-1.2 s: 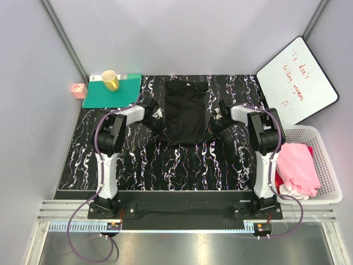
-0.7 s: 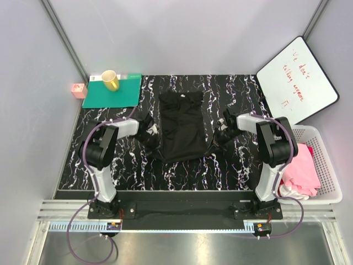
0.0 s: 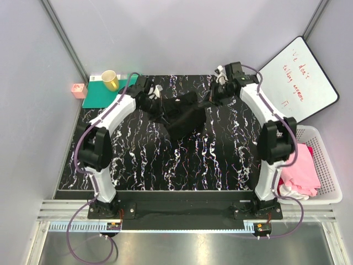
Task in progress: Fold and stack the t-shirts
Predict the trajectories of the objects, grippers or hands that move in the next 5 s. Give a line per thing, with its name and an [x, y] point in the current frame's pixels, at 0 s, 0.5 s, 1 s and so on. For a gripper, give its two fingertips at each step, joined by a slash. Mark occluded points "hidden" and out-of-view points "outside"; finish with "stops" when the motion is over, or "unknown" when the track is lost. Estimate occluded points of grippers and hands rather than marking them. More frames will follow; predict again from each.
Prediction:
black t-shirt: [184, 115] [182, 110] [178, 106] [176, 104] [176, 104] [177, 104] [179, 109] [172, 128] [157, 140] [152, 142] [151, 142]
robot's left gripper: [169, 125]/[169, 125] [165, 106]/[165, 106] [158, 102]/[158, 102] [148, 100]/[161, 92] [162, 103]/[176, 98] [165, 101]/[165, 101] [167, 111]/[167, 111] [164, 138]/[164, 138] [142, 142]/[142, 142] [137, 128]/[150, 119] [159, 127]/[159, 127]
robot's right gripper: [200, 107]/[200, 107] [193, 94]/[193, 94] [184, 86]/[188, 89] [186, 85]/[196, 92] [206, 93]/[216, 100] [207, 98]/[217, 105] [206, 101]/[216, 108] [206, 103]/[216, 110] [205, 104]/[215, 111] stops

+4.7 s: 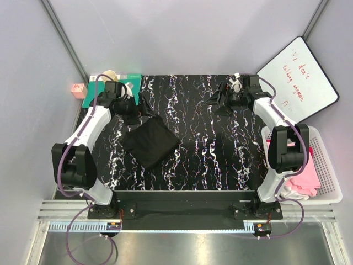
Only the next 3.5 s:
black t-shirt: [151, 142] [151, 142] [151, 142] [139, 140] [115, 145] [89, 153] [85, 154] [85, 154]
robot's left gripper: [141, 124]/[154, 117] [164, 136]/[164, 136] [158, 138]/[158, 138] [143, 134]/[143, 134] [117, 139]/[117, 139] [90, 148]/[90, 148] [93, 125]/[111, 118] [148, 126]/[165, 124]
robot's right gripper: [205, 105]/[214, 113] [205, 106]/[214, 114] [205, 107]/[214, 114] [206, 107]/[215, 115] [207, 107]/[216, 115] [207, 107]/[216, 115] [208, 102]/[217, 109] [222, 104]/[239, 107]

